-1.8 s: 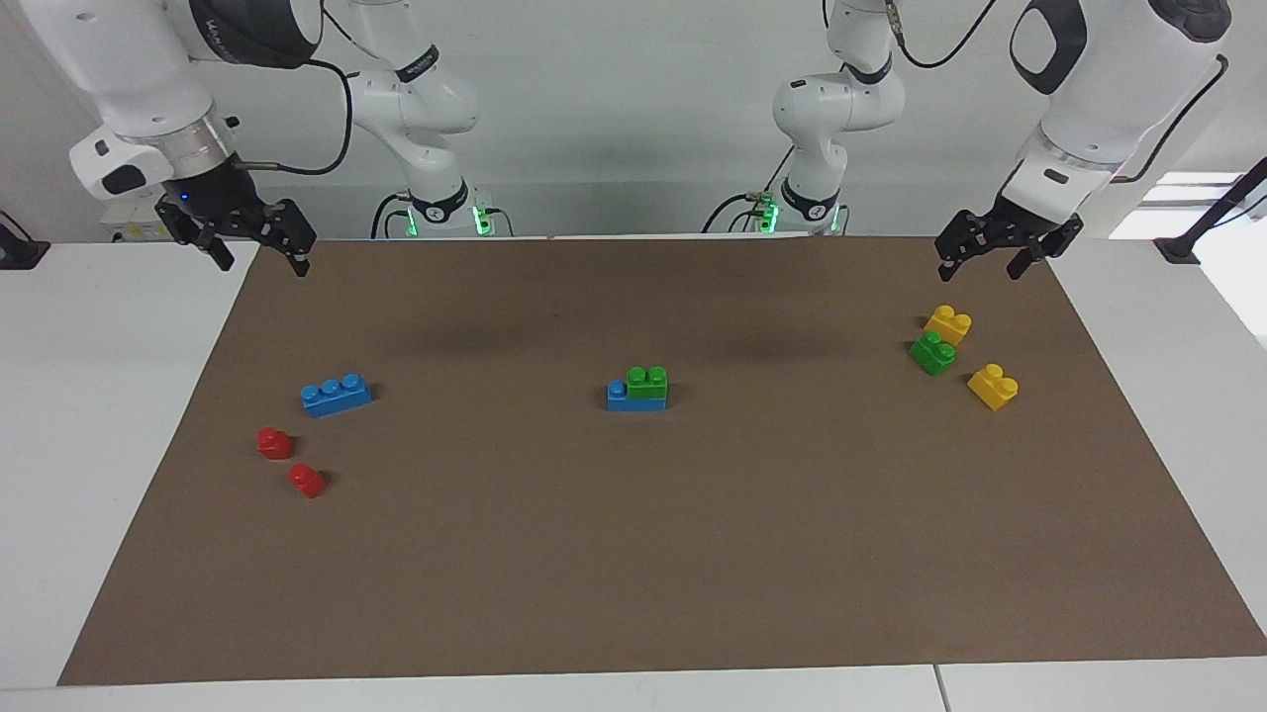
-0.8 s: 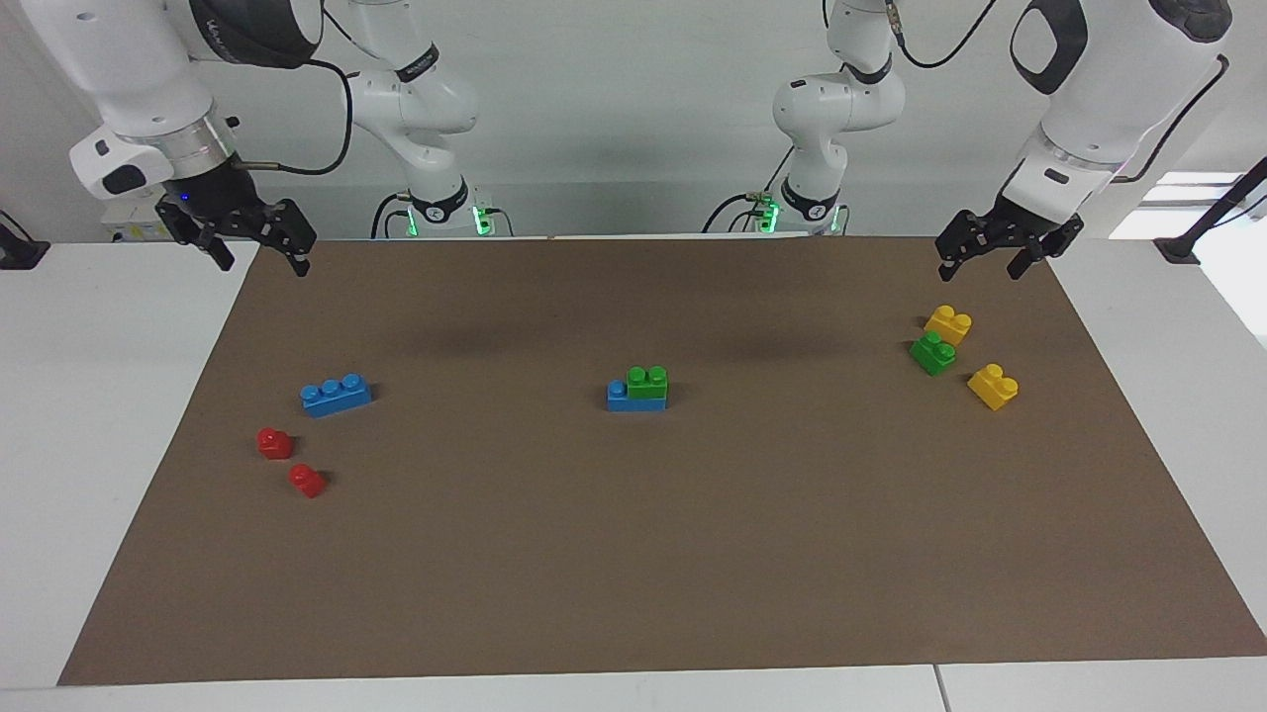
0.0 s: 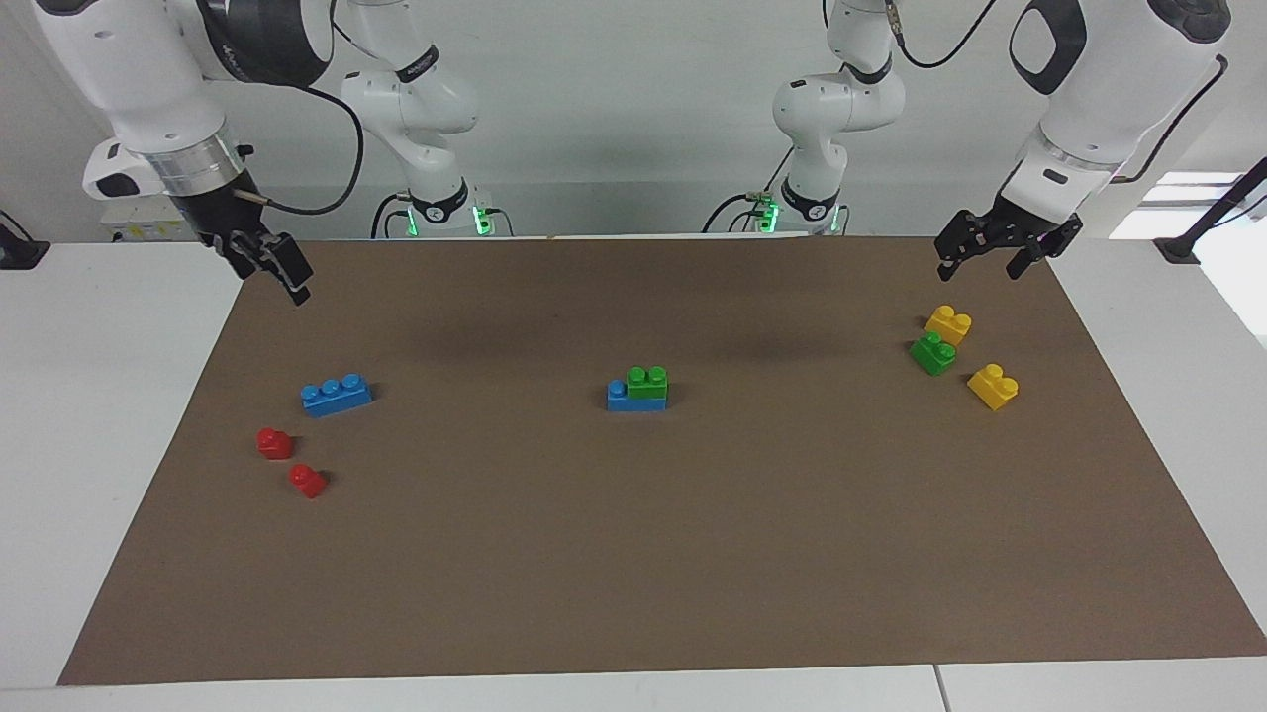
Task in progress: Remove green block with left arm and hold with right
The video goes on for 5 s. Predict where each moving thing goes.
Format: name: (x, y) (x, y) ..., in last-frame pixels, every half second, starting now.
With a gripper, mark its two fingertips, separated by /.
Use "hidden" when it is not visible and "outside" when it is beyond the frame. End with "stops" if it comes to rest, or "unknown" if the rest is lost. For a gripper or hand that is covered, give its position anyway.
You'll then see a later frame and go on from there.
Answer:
robot's left gripper: (949, 275)/(1012, 273) (944, 271)/(1007, 269) (920, 274)/(977, 261) (864, 285)/(900, 252) (814, 297)/(826, 254) (772, 297)/(772, 253) (717, 322)/(713, 278) (705, 350)/(694, 305) (688, 366)/(674, 321) (671, 380)/(657, 336) (663, 396)/(648, 352)
robot's right gripper: (247, 275)/(298, 299) (337, 279)/(359, 317) (393, 296)/(400, 340) (450, 310)/(450, 359) (504, 330)/(502, 379) (538, 346)/(537, 394) (564, 359)/(563, 406) (581, 351)/(582, 397) (603, 354)/(605, 399) (620, 369)/(622, 411) (618, 374)/(620, 416)

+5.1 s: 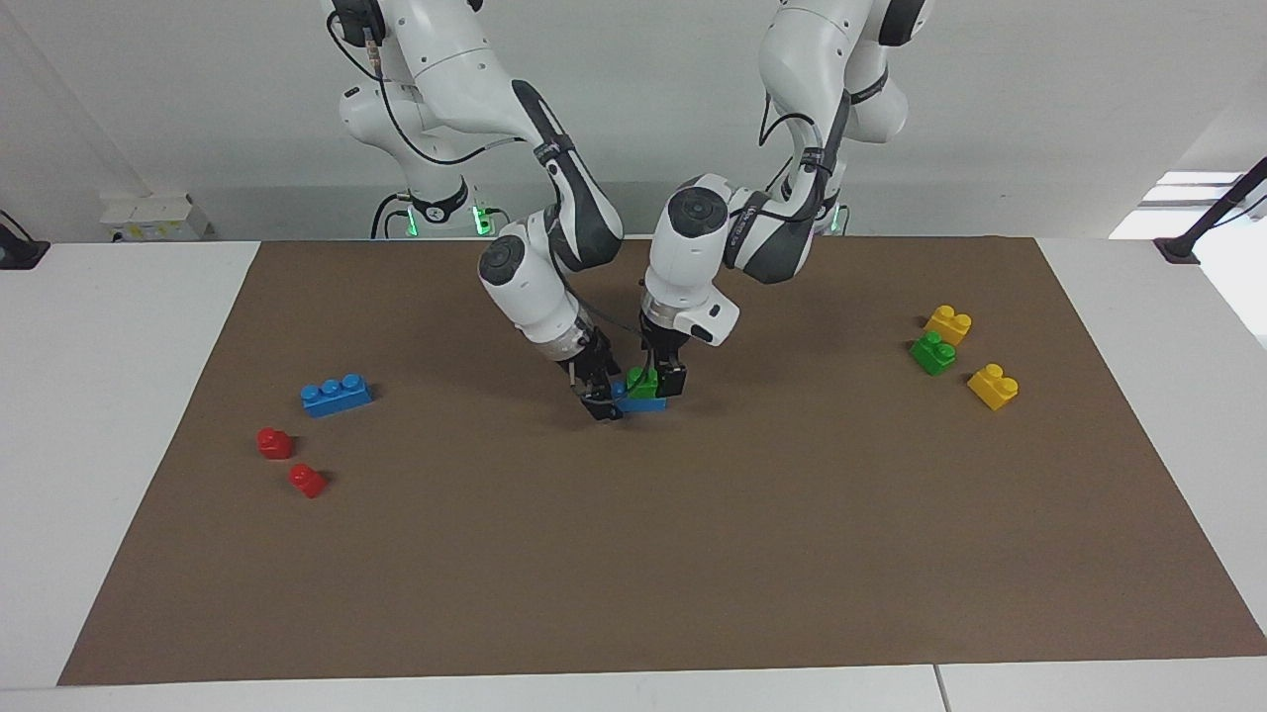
green block: (647, 382) (647, 382) (647, 380) (647, 380) (647, 377) (665, 369) (732, 370) (832, 383) (909, 384) (943, 391) (942, 409)
long blue block: (636, 398) (636, 397) (636, 396) (637, 396) (637, 396) (635, 397) (601, 409) (530, 412) (451, 411) (404, 411) (372, 419)
robot's left gripper: (662, 397)/(647, 353) (662, 400)/(647, 356) (664, 403)/(648, 359) (661, 399)/(651, 370) (659, 393)/(653, 376) (677, 382)/(670, 366) (739, 382)/(733, 364) (851, 399)/(848, 380) (925, 401)/(928, 385) (952, 408)/(959, 395) (951, 428)/(959, 416)
robot's right gripper: (617, 377)/(618, 418) (618, 392)/(619, 411) (619, 396)/(619, 411) (618, 396)/(620, 411) (618, 397)/(620, 412) (618, 398)/(619, 412) (585, 415)/(587, 429) (508, 419)/(511, 434) (428, 421)/(432, 436) (387, 420)/(388, 436) (356, 428)/(357, 444)

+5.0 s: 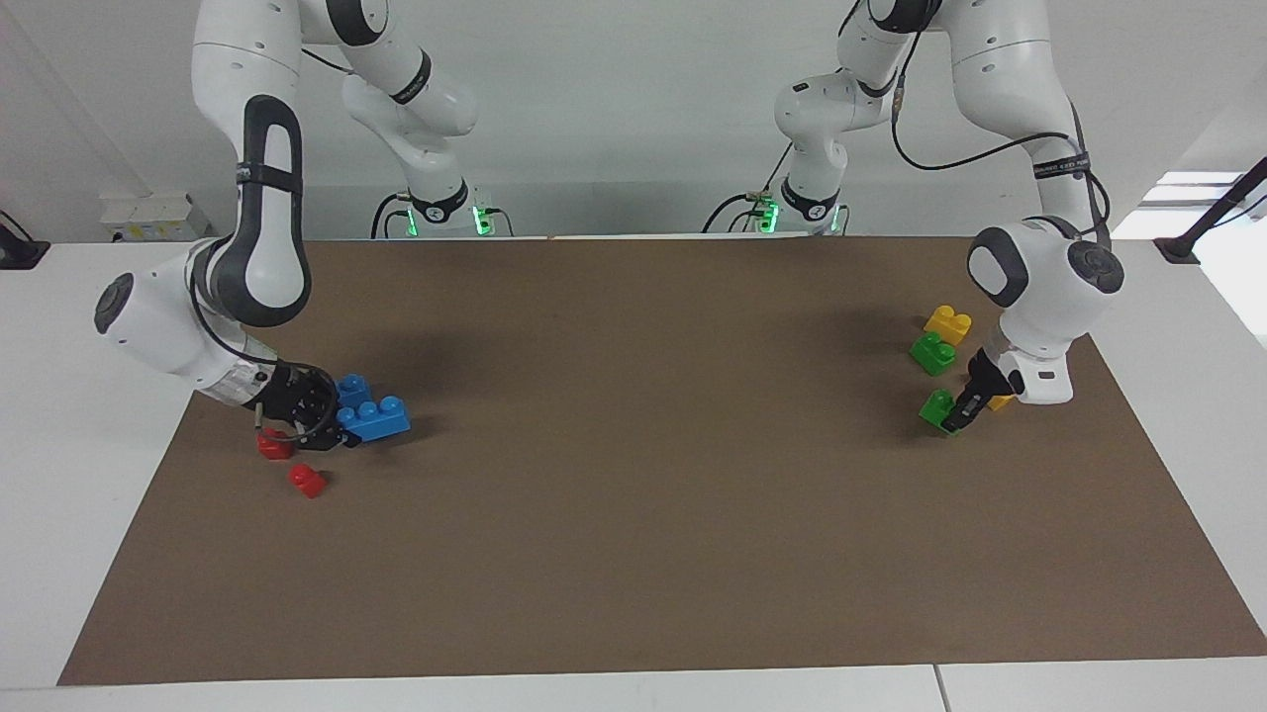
robot's left gripper: (951, 428)/(959, 416) (952, 434)/(960, 422) (954, 435)/(961, 422) (953, 440)/(965, 419) (954, 446)/(976, 414) (946, 418)/(984, 389) (941, 374)/(996, 358) (950, 320)/(1009, 307) (942, 283)/(1001, 272) (942, 266)/(1001, 256) (942, 264)/(1001, 254)
robot's right gripper: (356, 428)/(357, 444) (352, 440)/(353, 456) (356, 445)/(357, 461) (355, 448)/(356, 464) (353, 441)/(354, 471) (355, 432)/(357, 472) (354, 417)/(357, 457) (324, 379)/(332, 421) (309, 339)/(346, 368) (287, 283)/(348, 292) (265, 257)/(338, 257)

